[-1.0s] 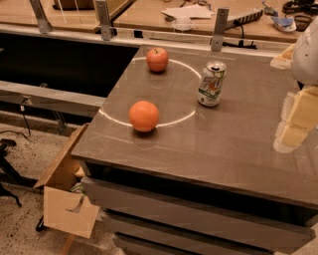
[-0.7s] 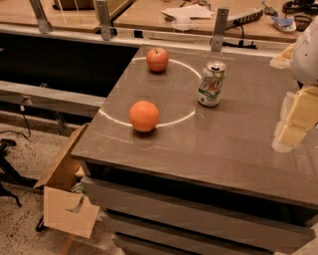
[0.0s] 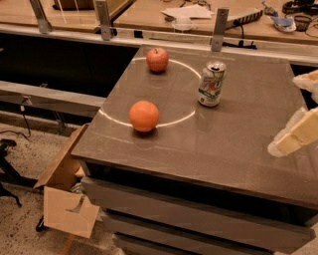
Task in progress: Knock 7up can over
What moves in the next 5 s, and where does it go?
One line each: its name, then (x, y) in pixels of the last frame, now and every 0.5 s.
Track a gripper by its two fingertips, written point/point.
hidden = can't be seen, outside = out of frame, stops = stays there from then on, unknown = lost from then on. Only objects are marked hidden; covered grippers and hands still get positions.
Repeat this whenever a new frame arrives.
7up can: (212, 84) (212, 84) (212, 84) (212, 84) (212, 84) (212, 84) (212, 84) (211, 84) (201, 85) (200, 68) (199, 58)
robot gripper: (271, 151)/(294, 80) (263, 139)/(298, 77) (254, 128)/(302, 75) (251, 127)/(298, 72) (241, 127)/(291, 73) (218, 120)/(270, 76) (199, 113)/(250, 78) (190, 101)/(226, 74) (188, 90)/(206, 74) (187, 80)/(203, 56) (187, 74)/(202, 45)

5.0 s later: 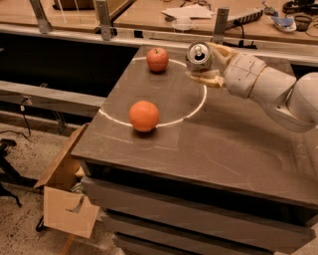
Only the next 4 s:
7up can: (199, 58) (196, 59) (198, 60) (202, 60) (205, 74) (203, 86) (203, 95) (204, 102) (206, 106)
robot gripper: (187, 74)/(202, 45) (188, 77)/(197, 45) (194, 77)/(195, 46) (204, 75)/(194, 47) (213, 87)/(192, 65) (212, 96)/(191, 77) (213, 104)/(190, 86) (233, 111)/(182, 75) (251, 102)/(194, 48)

